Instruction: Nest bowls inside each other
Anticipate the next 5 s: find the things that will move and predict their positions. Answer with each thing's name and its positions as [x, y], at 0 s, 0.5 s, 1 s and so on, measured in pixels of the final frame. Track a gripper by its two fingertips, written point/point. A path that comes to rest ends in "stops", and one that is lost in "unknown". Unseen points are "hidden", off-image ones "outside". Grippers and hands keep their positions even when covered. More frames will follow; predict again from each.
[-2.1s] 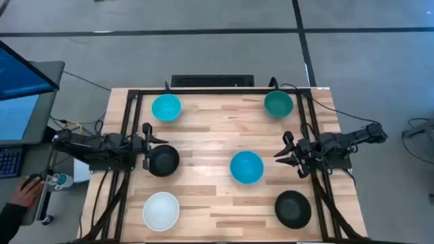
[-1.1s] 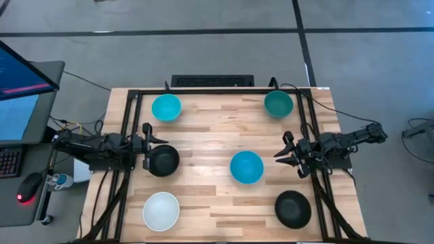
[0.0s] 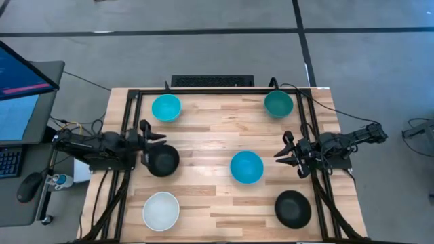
robot's left gripper: [166, 136]/[167, 140] [160, 125]/[160, 129] [167, 123]/[167, 128] [162, 100]/[165, 105] [165, 106]/[167, 111] [162, 105]/[164, 109] [162, 105]/[164, 109] [159, 101]/[161, 106] [155, 96]/[157, 101] stops
robot's right gripper: [276, 161]/[274, 156] [275, 160]/[274, 155] [294, 144]/[292, 139] [284, 138]/[283, 133] [278, 136]/[275, 131] [258, 148]/[256, 142] [244, 142]/[244, 136] [262, 115]/[264, 110] [279, 111]/[281, 107] [277, 113]/[279, 110] [271, 116]/[272, 113]

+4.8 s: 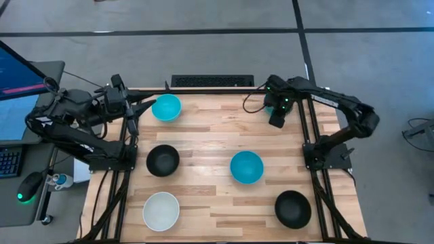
green bowl: [279, 104] [279, 104] [279, 104] [278, 104] [276, 101] [266, 117] [254, 135] [245, 153] [248, 165] [245, 166] [243, 169]
robot's left gripper: [154, 94]/[156, 100] [154, 94]/[156, 100] [154, 94]/[156, 100] [154, 94]/[156, 100] [154, 94]/[156, 100] [154, 94]/[156, 100] [158, 96]/[160, 102] [162, 99]/[164, 104] [164, 110]/[165, 115] stops
robot's right gripper: [275, 117]/[276, 113] [267, 112]/[269, 108] [268, 110]/[270, 107] [266, 116]/[267, 113] [267, 112]/[267, 111] [261, 129]/[261, 129] [250, 154]/[250, 154] [244, 171]/[244, 171] [246, 183]/[246, 183] [241, 184]/[242, 182] [241, 187]/[241, 185]

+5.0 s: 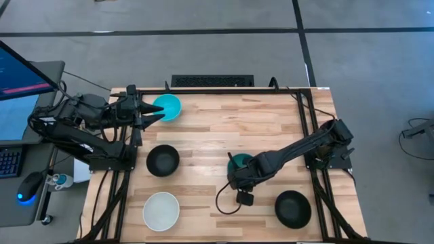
robot's left gripper: [164, 109]/[165, 115] [165, 128]/[165, 132] [185, 146]/[186, 151] [211, 164]/[210, 169] [212, 171]/[210, 176] [213, 173]/[210, 178] [213, 172]/[211, 177] [215, 170]/[213, 175] stops
robot's right gripper: [241, 187]/[241, 185] [239, 180]/[239, 178] [248, 167]/[248, 165] [276, 172]/[276, 170] [286, 190]/[286, 188] [297, 191]/[297, 189] [292, 195]/[292, 193] [292, 202]/[291, 200] [288, 205]/[287, 203] [290, 201]/[290, 199] [286, 196]/[286, 190]

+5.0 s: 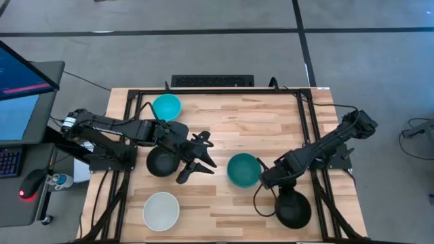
green bowl: [244, 170] [244, 170] [244, 170] [244, 170] [244, 170] [244, 171] [245, 175] [244, 177] [240, 182] stops
black bowl: [293, 209] [293, 209] [291, 211] [279, 200] [255, 175] [250, 172] [248, 174] [245, 176] [240, 181] stops
robot's left gripper: [216, 167]/[214, 173] [216, 167]/[214, 172] [217, 165]/[215, 170] [217, 163]/[215, 168] [213, 155]/[212, 160] [204, 143]/[203, 149] [200, 146]/[199, 150] stops
robot's right gripper: [286, 196]/[286, 190] [285, 197]/[284, 187] [289, 196]/[289, 195] [283, 184]/[283, 184] [262, 156]/[262, 156] [257, 160]/[257, 160] [253, 166]/[254, 164] [249, 171]/[252, 164] [240, 164]/[244, 155] [238, 163]/[240, 155] [237, 169]/[239, 160]

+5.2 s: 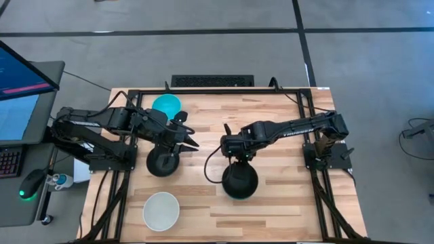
robot's left gripper: [199, 147]/[198, 150] [199, 147]/[198, 150] [198, 147]/[197, 150] [198, 147]/[197, 150] [198, 147]/[197, 150] [198, 143]/[198, 146] [175, 127]/[176, 130] [155, 117]/[156, 119] [156, 112]/[158, 114] [169, 113]/[170, 115] [174, 113]/[175, 115]
robot's right gripper: [237, 168]/[238, 159] [237, 163]/[239, 154] [239, 163]/[241, 154] [235, 162]/[236, 153] [235, 163]/[236, 154] [219, 160]/[220, 150] [220, 144]/[222, 134] [228, 139]/[229, 131] [230, 141]/[231, 132] [226, 132]/[228, 124] [211, 132]/[213, 124]

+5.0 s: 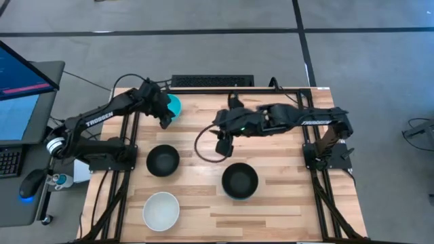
turquoise bowl: [166, 108] [166, 108] [171, 106] [172, 108] [171, 113] [180, 125] [203, 137] [227, 150] [237, 160] [236, 171] [235, 173]
robot's left gripper: [174, 113]/[175, 115] [174, 117]/[175, 118] [179, 116]/[179, 117] [179, 118]/[179, 118] [172, 117]/[172, 117] [185, 137]/[185, 137] [205, 150]/[205, 150] [229, 163]/[229, 163] [236, 174]/[236, 174] [241, 183]/[241, 183] [239, 188]/[239, 188]
robot's right gripper: [211, 132]/[213, 124] [200, 138]/[203, 129] [199, 127]/[202, 119] [208, 134]/[210, 126] [213, 138]/[215, 130] [222, 148]/[223, 139] [239, 158]/[239, 149] [255, 166]/[255, 158] [269, 167]/[269, 160] stops

